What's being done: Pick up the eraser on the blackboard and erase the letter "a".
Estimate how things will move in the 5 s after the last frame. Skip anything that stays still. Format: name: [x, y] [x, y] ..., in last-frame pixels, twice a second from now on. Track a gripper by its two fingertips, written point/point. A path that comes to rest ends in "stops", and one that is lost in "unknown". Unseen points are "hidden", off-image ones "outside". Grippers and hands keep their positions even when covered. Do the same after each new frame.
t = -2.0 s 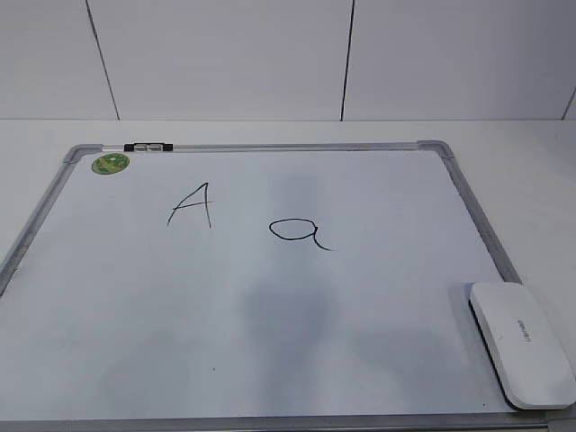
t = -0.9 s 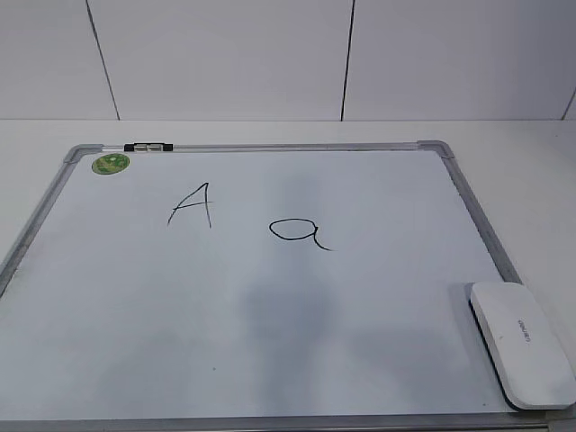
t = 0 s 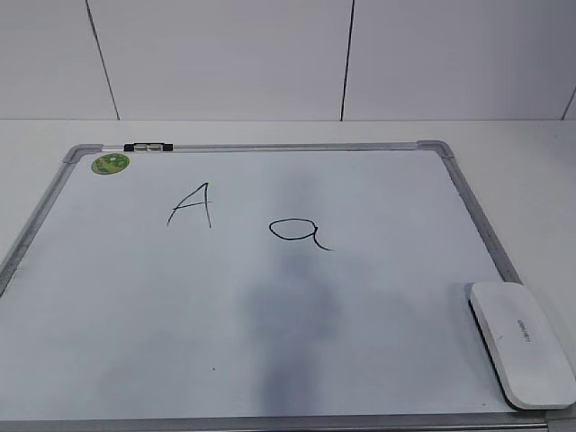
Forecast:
right gripper: outside outside outside outside [573, 331]/[574, 326] [552, 329]/[574, 324] [523, 326]/[574, 321] [519, 329]/[574, 325] [512, 333]/[574, 328] [502, 336]/[574, 331] [495, 337]/[568, 332]

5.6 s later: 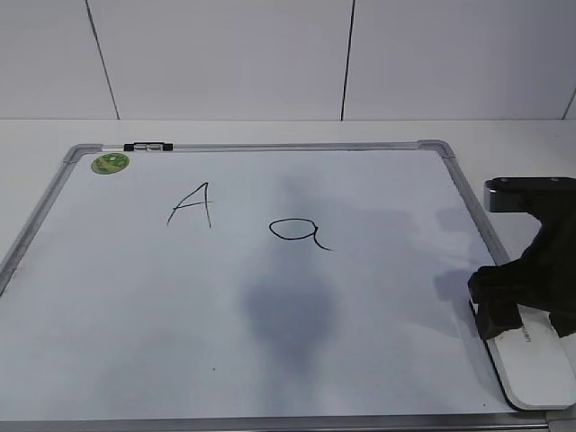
white board eraser: [522, 345] [522, 345] [522, 345] [528, 333] [539, 311] [557, 293] [573, 290] [572, 285] stops
right gripper: [486, 337]/[562, 334] [484, 351]/[566, 347] [487, 351]/[564, 346] [490, 339]/[569, 333] [499, 315]/[574, 308] [520, 298]/[574, 291] [540, 297]/[574, 289] [537, 292]/[574, 284] stops

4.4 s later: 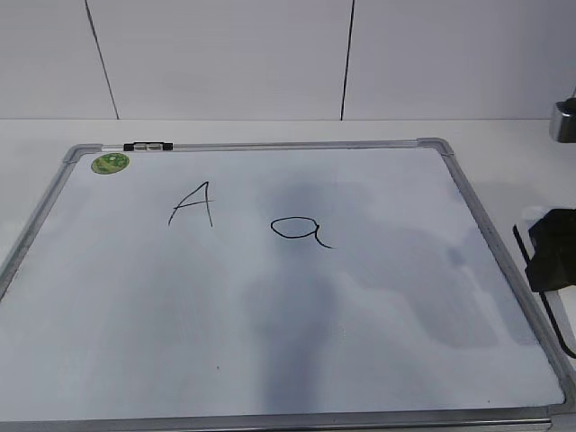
white board eraser: [571, 284] [571, 284] [571, 284] [571, 284] [571, 284] [571, 284] [569, 283] [546, 273] [461, 246] [386, 223] [354, 221]
left gripper: outside [0, 203]/[1, 204] [5, 229]/[12, 229] [2, 239]/[8, 240] [5, 251]/[11, 252] [8, 260]/[15, 261] stops
right gripper: [536, 291]/[574, 283] [536, 291]/[574, 283] [536, 291]/[574, 283] [536, 291]/[574, 283] [536, 291]/[574, 283] [536, 291]/[574, 283] [534, 289]/[574, 281] [512, 281]/[560, 269] [428, 253]/[482, 234] [355, 230]/[413, 206] [326, 229]/[379, 208]

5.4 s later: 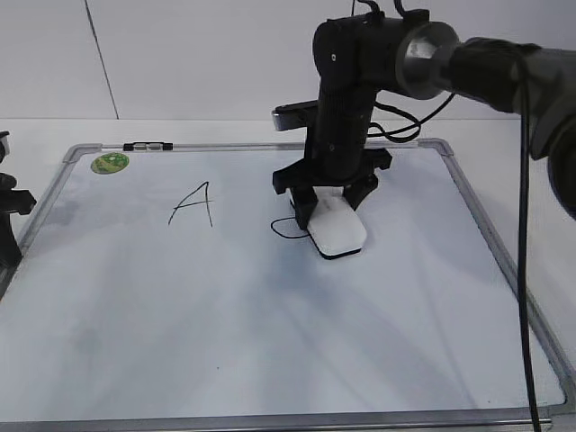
white board eraser: [328, 220] [279, 232] [298, 220] [325, 209] [294, 226] [295, 231] [312, 229] [310, 236] [320, 233] [376, 172] [462, 186]
right gripper: [303, 228]/[353, 209] [253, 243]/[301, 216] [273, 228]/[321, 206] [301, 216]/[349, 195] [271, 236]/[318, 208] [271, 242]/[318, 213] [287, 240]/[335, 211] [285, 247]/[333, 218] [296, 244]/[343, 216] [348, 180]/[403, 155] [428, 192]/[494, 173]

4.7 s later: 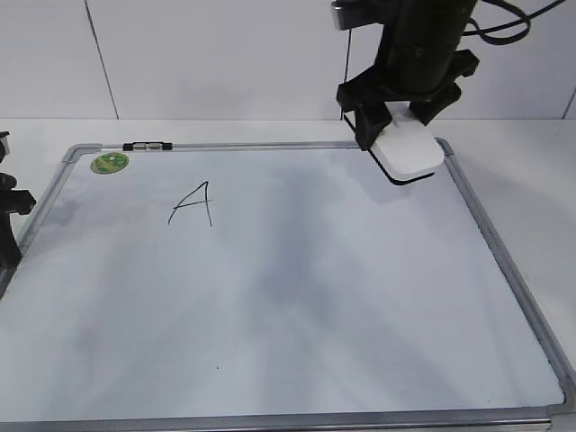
white board eraser: [395, 141] [496, 209] [490, 215] [484, 220] [478, 226] [474, 223] [471, 222] [467, 226] stops
left gripper: [7, 265]/[14, 266] [7, 265]/[14, 266] [7, 265]/[14, 266] [7, 265]/[14, 266] [7, 265]/[14, 266] [7, 265]/[14, 266] [7, 265]/[14, 266] [7, 265]/[14, 266] [7, 252]/[14, 253] [7, 233]/[13, 234] outside
right gripper: [364, 149]/[424, 124] [460, 214]/[529, 197] [456, 219]/[522, 205] [451, 224]/[515, 213] [447, 229]/[508, 220] [443, 224]/[503, 217] [441, 222]/[500, 217] [444, 211]/[498, 209] [446, 190]/[499, 189] [445, 169]/[498, 167] [453, 145]/[508, 143]

